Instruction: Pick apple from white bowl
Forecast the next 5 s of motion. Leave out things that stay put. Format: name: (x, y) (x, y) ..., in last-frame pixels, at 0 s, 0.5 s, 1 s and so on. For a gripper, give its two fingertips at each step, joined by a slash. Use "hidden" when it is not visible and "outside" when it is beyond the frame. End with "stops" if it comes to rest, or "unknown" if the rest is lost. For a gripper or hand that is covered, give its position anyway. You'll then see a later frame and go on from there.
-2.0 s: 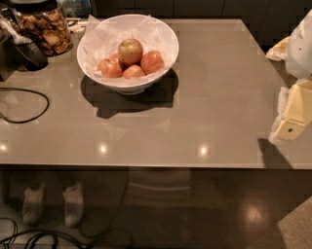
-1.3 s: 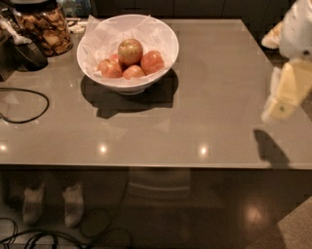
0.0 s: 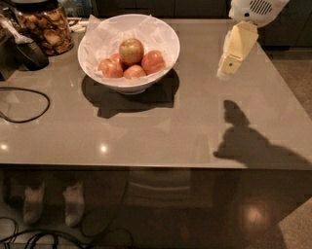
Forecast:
robot gripper: (223, 77)/(227, 51) (215, 72)/(220, 47) (207, 68)/(212, 43) (199, 63)/(203, 39) (188, 58)/(191, 35) (178, 53)/(179, 31) (171, 50)/(172, 29) (168, 48)/(171, 27) (166, 46)/(169, 26) (160, 48)/(162, 28) (153, 50)/(154, 31)

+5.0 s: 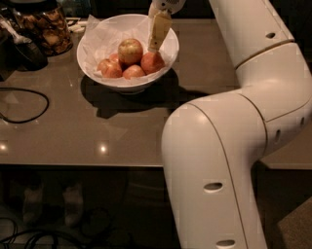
robot gripper: (153, 50)/(154, 31) (148, 51)/(150, 32) (144, 53)/(145, 34) (141, 55)/(141, 37) (136, 58)/(136, 40) (135, 60)/(134, 42) (134, 62)/(133, 43) (133, 63)/(132, 45) (133, 63)/(132, 47) stops

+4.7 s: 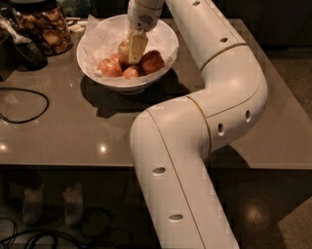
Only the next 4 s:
yellow-red apple: (130, 52) (130, 52) (130, 50) (130, 48) (129, 45) (126, 35) (121, 25) (116, 17) (110, 11)
robot gripper: (134, 62)/(133, 48) (134, 62)/(133, 48) (133, 61)/(133, 47) (133, 59)/(133, 45) (133, 56)/(133, 42) (129, 47)/(129, 32) (126, 38)/(125, 23) (122, 31)/(120, 14) (117, 25)/(116, 8)

